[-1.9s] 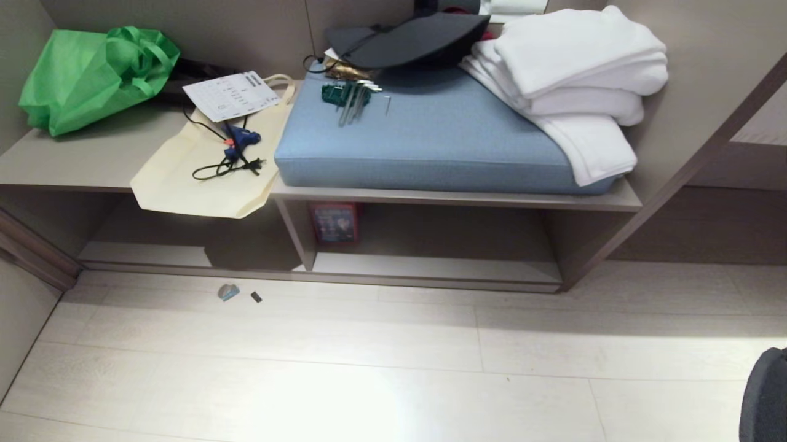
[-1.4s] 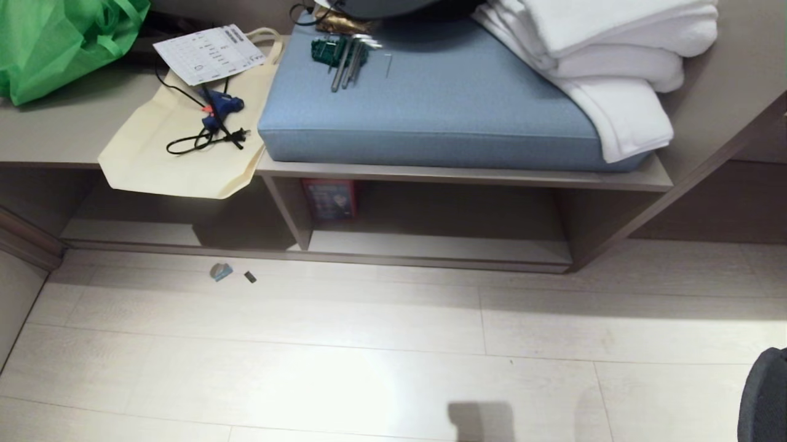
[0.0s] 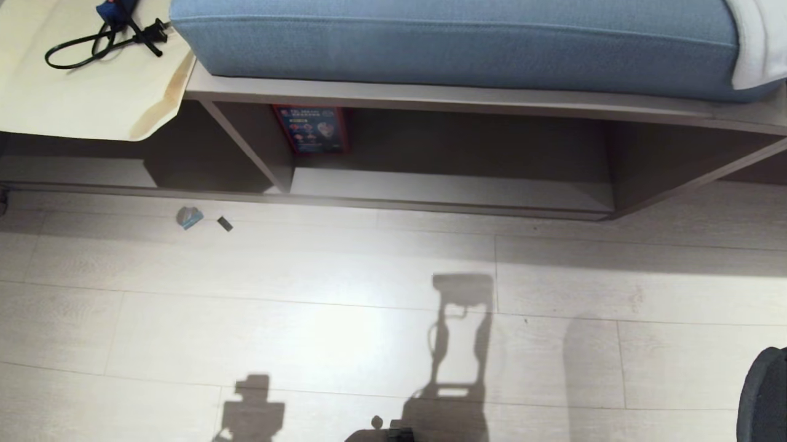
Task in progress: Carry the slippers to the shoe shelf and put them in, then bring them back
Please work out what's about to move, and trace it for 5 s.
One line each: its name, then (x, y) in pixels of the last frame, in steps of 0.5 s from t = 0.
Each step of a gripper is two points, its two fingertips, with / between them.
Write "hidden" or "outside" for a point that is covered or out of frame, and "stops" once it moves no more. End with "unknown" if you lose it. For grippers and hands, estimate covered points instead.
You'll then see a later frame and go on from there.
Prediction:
dark navy slipper: (765, 403) (765, 403) (765, 403) (764, 403) (764, 403) (764, 402) (753, 384) (714, 290) (679, 160) (657, 74) (642, 55)
dark navy slipper: (785, 352) (785, 352) (785, 352) (784, 352) (783, 352) (784, 350) (777, 314) (761, 222) (744, 133) (720, 70) (702, 54)
robot's right gripper: outside outside outside outside outside outside outside (735, 259)/(738, 259) (702, 124)/(705, 124) (698, 25)/(701, 25) outside

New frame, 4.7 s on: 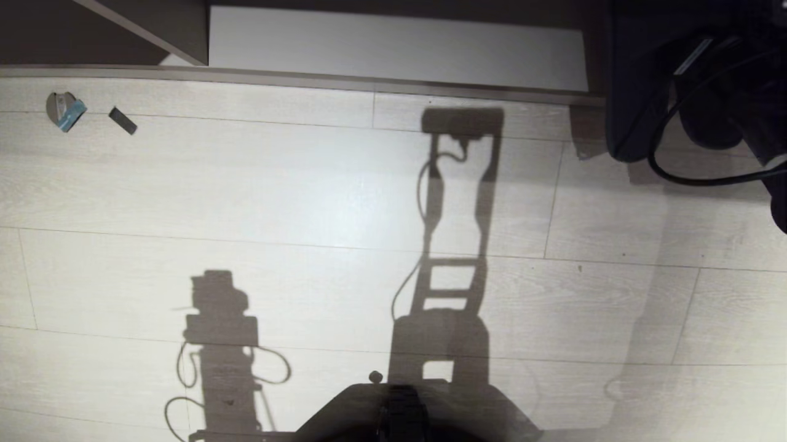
dark navy slipper: (649, 64) (639, 51) (635, 44) (632, 42) (627, 41) (619, 41) (607, 44) (594, 50) (590, 52) (589, 53) (584, 56)
dark navy slipper: (710, 61) (698, 51) (697, 43) (696, 40) (697, 39) (703, 40) (706, 43) (706, 47) (707, 50) (706, 50) (691, 48)
robot's right gripper: (689, 9)/(692, 9) outside outside outside outside outside outside outside outside outside outside

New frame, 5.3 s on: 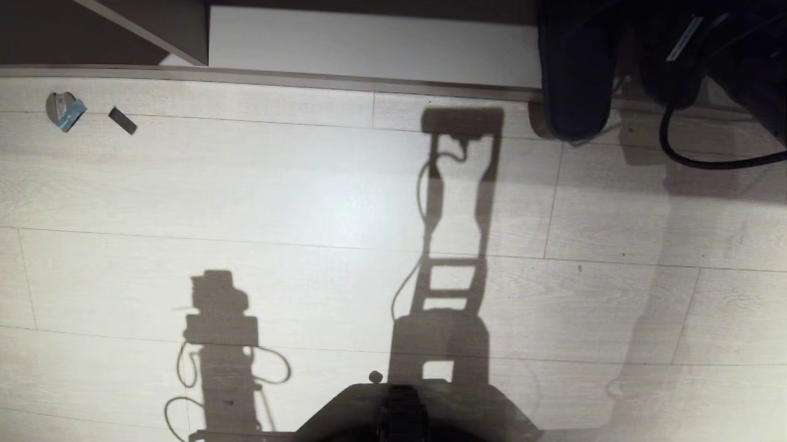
dark navy slipper: (579, 60) (579, 61) (579, 61) (584, 60) (589, 58) (601, 56) (614, 52) (619, 51) (620, 50) (618, 45) (617, 43)
robot's right gripper: outside (624, 25)/(705, 13) (564, 29)/(604, 24) (555, 4)/(557, 4) (559, 0)/(561, 0) outside outside outside outside outside outside

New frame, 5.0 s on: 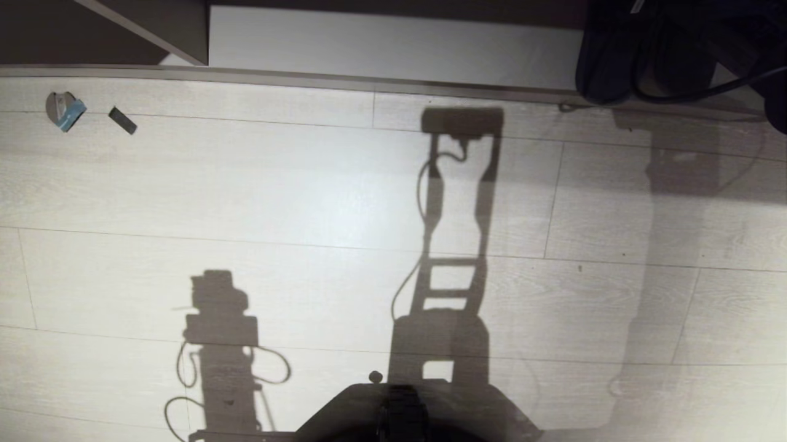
robot's right gripper: outside outside (690, 27)/(692, 26) (689, 39)/(691, 39) (656, 68)/(658, 68) (675, 64)/(677, 63) (701, 50)/(703, 50) (727, 112)/(729, 112) outside outside outside

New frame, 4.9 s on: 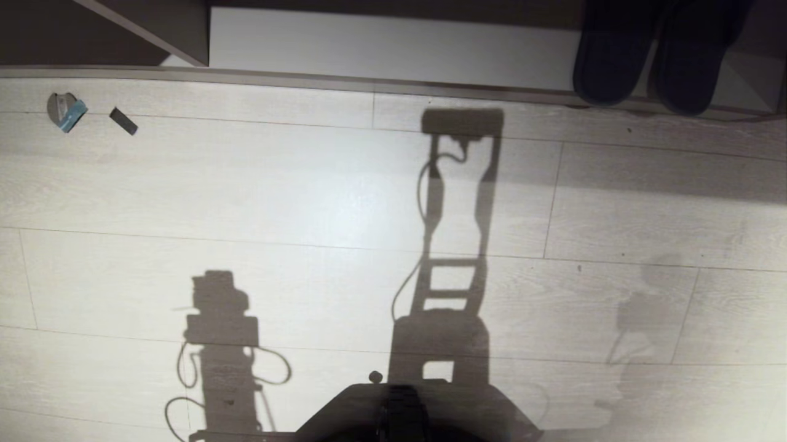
dark navy slipper: (617, 43) (609, 46) (580, 57) (553, 89) (530, 122) (516, 148) (502, 173) (490, 198) (482, 220) (476, 241) (473, 254)
dark navy slipper: (701, 49) (686, 51) (648, 62) (614, 94) (584, 126) (565, 151) (546, 177) (530, 201) (519, 223) (512, 243) (507, 257)

